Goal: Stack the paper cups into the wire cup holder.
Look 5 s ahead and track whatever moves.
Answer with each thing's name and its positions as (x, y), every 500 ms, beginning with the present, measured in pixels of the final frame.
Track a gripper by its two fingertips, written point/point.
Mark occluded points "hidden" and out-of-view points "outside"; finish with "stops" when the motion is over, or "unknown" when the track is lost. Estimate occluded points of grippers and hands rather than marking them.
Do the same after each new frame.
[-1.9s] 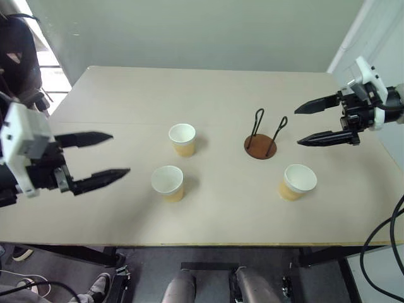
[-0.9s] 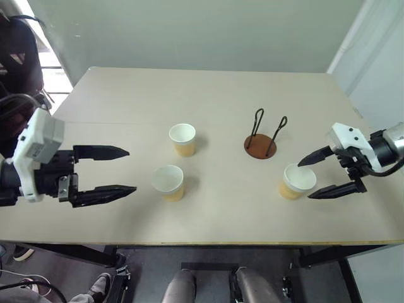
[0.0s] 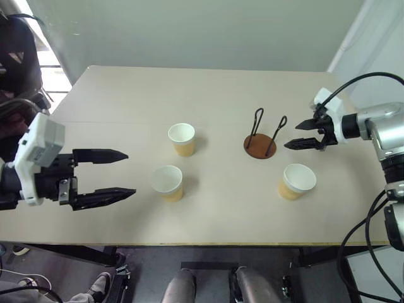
wire cup holder with wooden base: (263, 138) (263, 138) (263, 138) (262, 136) (246, 175) (238, 195) (237, 197) (236, 200) stops
left gripper: (129, 157)/(136, 191) (126, 158)/(134, 193) (117, 146)/(131, 180) (113, 145)/(129, 177) (116, 154)/(129, 187) (123, 149)/(134, 182) (123, 149)/(134, 182) (124, 148)/(134, 181) (126, 147)/(136, 180) (133, 146)/(140, 181) (131, 147)/(139, 182)
right gripper: (295, 128)/(283, 146) (280, 135)/(271, 150) (271, 134)/(261, 145) (266, 134)/(264, 136) (259, 172)/(260, 175) (250, 194)/(251, 199) (255, 193)/(259, 208) (259, 191)/(267, 217) (271, 182)/(282, 215) (297, 173)/(306, 205) (292, 184)/(296, 205)

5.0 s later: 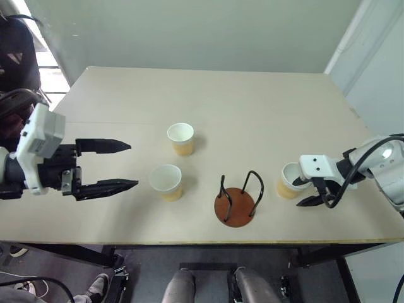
yellow and white paper cup: (295, 181) (297, 182) (274, 175) (251, 168) (245, 181) (237, 193) stops
left gripper: (131, 147)/(139, 182) (130, 147)/(138, 182) (132, 152)/(139, 187) (134, 158)/(140, 192) (134, 159)/(140, 193) (133, 161)/(139, 195) (146, 164)/(149, 198) (162, 173)/(163, 205) (173, 176)/(170, 208) (175, 177)/(168, 207) (173, 186)/(172, 197)
right gripper: (292, 184)/(296, 205) (300, 184)/(296, 193) (283, 176)/(278, 188) (266, 169)/(261, 184) (257, 171)/(261, 193) (249, 168)/(263, 200) (261, 140)/(270, 176) (268, 133)/(273, 170) (270, 127)/(280, 171) (272, 122)/(284, 170) (272, 121)/(283, 170)

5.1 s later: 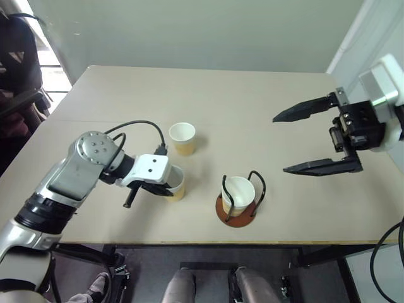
wire cup holder with wooden base: (238, 201) (242, 202) (246, 204) (251, 205) stops
yellow and white paper cup: (238, 196) (242, 197) (246, 198) (251, 199) stops
yellow and white paper cup: (170, 183) (205, 156) (249, 121) (268, 145) (259, 170) (261, 171) (263, 172) (259, 180) (257, 185) (254, 195) (254, 195)
yellow and white paper cup: (182, 139) (186, 139) (190, 138) stops
left gripper: (172, 188)/(174, 195) (202, 157)/(206, 169) (238, 118)/(246, 136) (258, 144)/(262, 161) (252, 174)/(251, 185) (253, 176)/(251, 187) (255, 178)/(252, 188) (253, 182)/(247, 194) (253, 182)/(242, 198) (271, 167)/(235, 187) (195, 119)/(189, 145)
right gripper: (272, 121)/(283, 170) (294, 106)/(298, 155) (321, 87)/(318, 138) (347, 129)/(345, 184) (350, 129)/(343, 185) (352, 131)/(342, 186) (353, 132)/(342, 186) (353, 132)/(341, 186) (353, 132)/(340, 186) (352, 132)/(340, 186) (342, 129)/(332, 179)

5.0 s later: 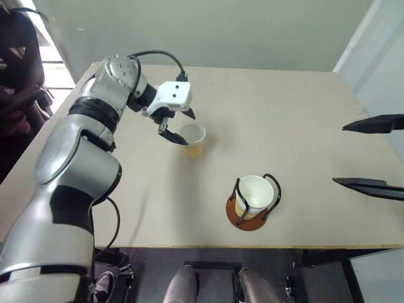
wire cup holder with wooden base: (251, 205) (258, 206) (262, 208) (265, 209) (267, 208) (267, 208) (267, 208) (267, 207) (264, 207) (262, 206) (259, 204)
yellow and white paper cup: (251, 199) (259, 201) (263, 202) (266, 203) (268, 202) (268, 202) (268, 202) (268, 202) (267, 201) (265, 199) (263, 198)
yellow and white paper cup: (254, 195) (263, 198) (266, 199) (270, 200) (272, 199) (272, 199) (272, 199) (272, 199) (270, 197) (268, 196) (265, 194)
yellow and white paper cup: (193, 139) (198, 141) (201, 133) (252, 97) (273, 156) (277, 169) (276, 178) (278, 187) (275, 189) (271, 192) (268, 191)
left gripper: (195, 119)/(189, 145) (199, 131)/(194, 154) (203, 135)/(204, 141) (242, 99)/(247, 114) (258, 155)/(258, 170) (264, 169)/(262, 181) (266, 177)/(259, 187) (262, 182)/(248, 191) (219, 165)/(210, 184) (176, 149)/(171, 177) (150, 140)/(149, 171)
right gripper: (342, 129)/(332, 179) (343, 126)/(333, 176) (347, 127)/(336, 177) (349, 125)/(337, 175) (357, 127)/(343, 179) (367, 134)/(348, 186) (368, 136)/(349, 189) (366, 137)/(349, 188) (359, 140)/(350, 185) (352, 142)/(351, 181) (347, 140)/(350, 176)

